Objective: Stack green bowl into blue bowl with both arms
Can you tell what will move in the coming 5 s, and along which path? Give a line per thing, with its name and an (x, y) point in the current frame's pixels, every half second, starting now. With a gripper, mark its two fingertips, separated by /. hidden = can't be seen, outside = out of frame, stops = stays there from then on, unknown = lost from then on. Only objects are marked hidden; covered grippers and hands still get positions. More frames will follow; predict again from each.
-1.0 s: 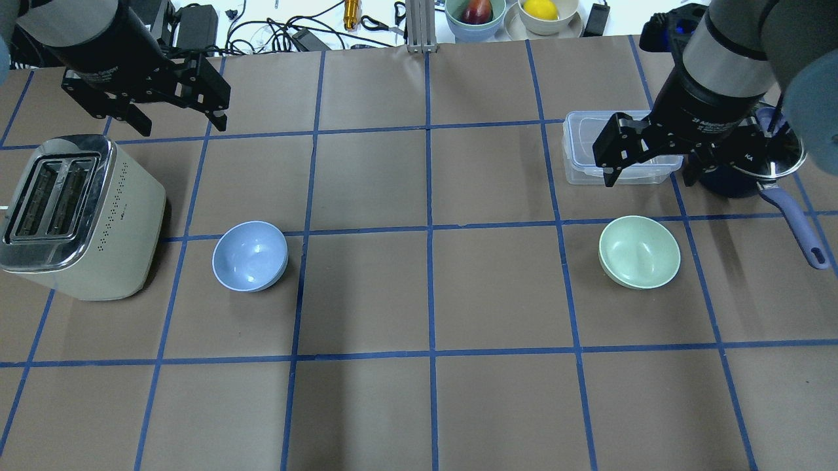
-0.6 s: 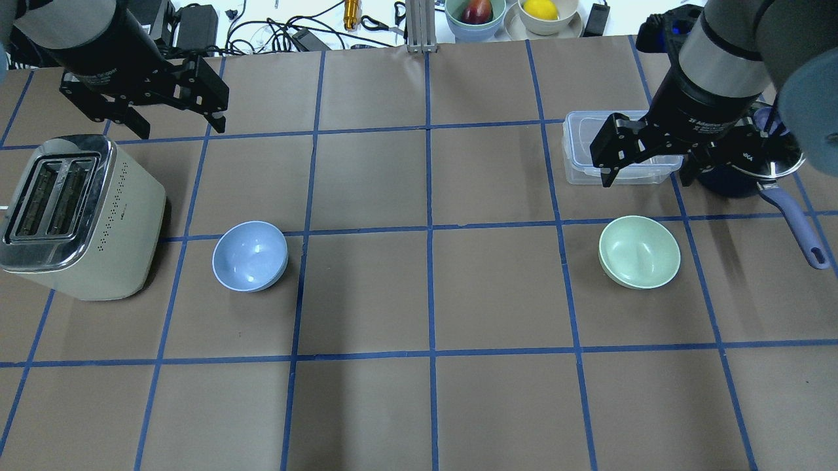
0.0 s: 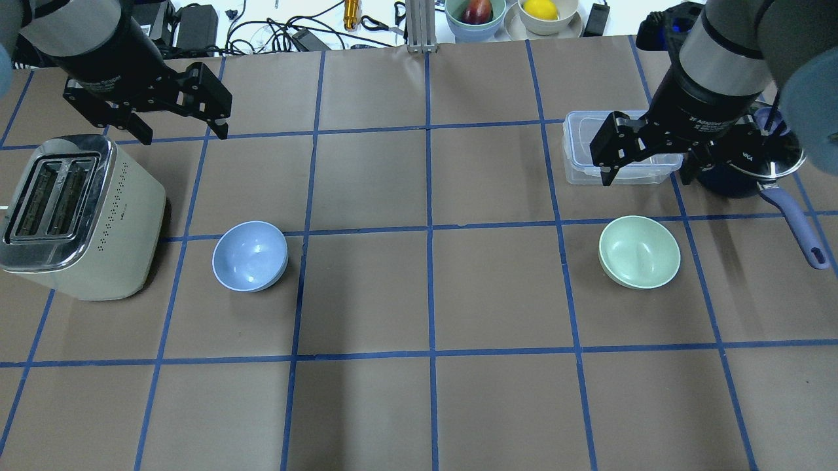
blue bowl: (250, 256) (250, 256) (250, 256) (250, 256) (250, 256) (250, 256) (253, 254) (284, 229) (373, 212) (411, 203) (420, 198)
robot's left gripper: (153, 139)/(223, 134) (161, 149)/(230, 144) (177, 168)/(242, 163) (211, 211)/(268, 206) (246, 244)/(297, 241) (265, 265)/(309, 264) (285, 258)/(293, 258) (318, 227)/(321, 227) (408, 205)/(411, 204) (441, 192)/(443, 191) (440, 186)/(454, 181)
robot's right gripper: (606, 180)/(678, 180) (605, 182)/(677, 181) (606, 180)/(678, 180) (608, 181)/(679, 180) (608, 182)/(680, 181) (610, 182)/(681, 180) (668, 174)/(737, 172) (719, 186)/(779, 192) (681, 216)/(731, 221) (657, 241)/(702, 241) (654, 252)/(688, 253)

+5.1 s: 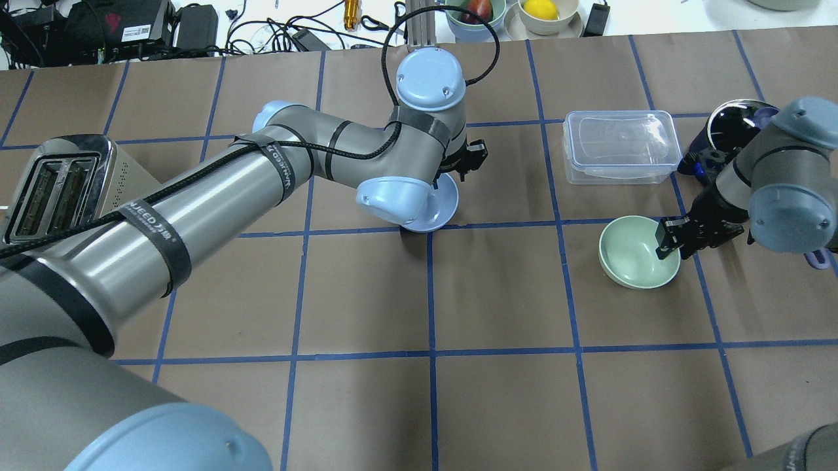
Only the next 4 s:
green bowl: (639, 253) (649, 241) (619, 195) (500, 163) (441, 170) (422, 179) (416, 187) (422, 194) (422, 194)
robot's left gripper: (436, 182)/(456, 176) (342, 139)/(395, 135) (198, 110)/(257, 111) (176, 105)/(241, 104) (167, 113)/(234, 111) (160, 107)/(228, 105) (163, 110)/(231, 109) stops
robot's right gripper: (657, 254)/(684, 254) (672, 254)/(674, 254) (658, 204)/(660, 204) (537, 172)/(539, 172) (468, 182)/(470, 182) (453, 190)/(456, 190) (446, 195)/(449, 196) (442, 179)/(474, 186) (495, 138)/(547, 153)

